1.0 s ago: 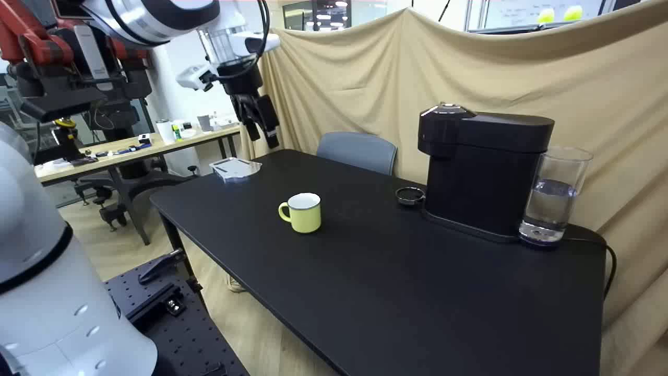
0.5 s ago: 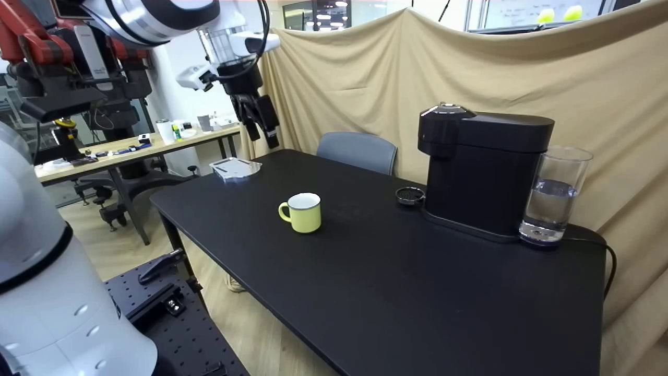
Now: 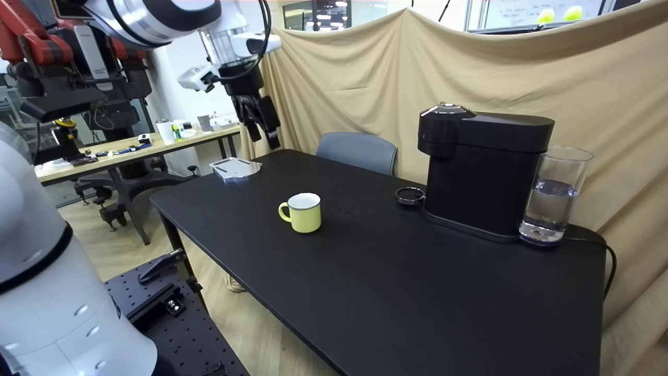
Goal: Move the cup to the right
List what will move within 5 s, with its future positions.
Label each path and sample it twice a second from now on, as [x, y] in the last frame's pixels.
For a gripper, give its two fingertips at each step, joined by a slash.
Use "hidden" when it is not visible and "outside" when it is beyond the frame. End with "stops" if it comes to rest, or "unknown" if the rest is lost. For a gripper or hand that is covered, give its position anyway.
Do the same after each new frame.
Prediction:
yellow mug: [303, 213] [303, 213] [303, 213] [303, 213] [303, 213] [303, 213] [301, 212] [303, 209] [318, 201] [333, 202] [340, 206]
gripper: [276, 146]/[259, 140] [306, 172]/[287, 164] [331, 193]/[311, 185] [326, 199]/[307, 191] [328, 204]/[309, 195] [321, 217]/[307, 210] [316, 216]/[312, 214] [314, 214]/[312, 213] [333, 201]/[331, 200] [347, 206]/[344, 205] [353, 210]/[351, 209]

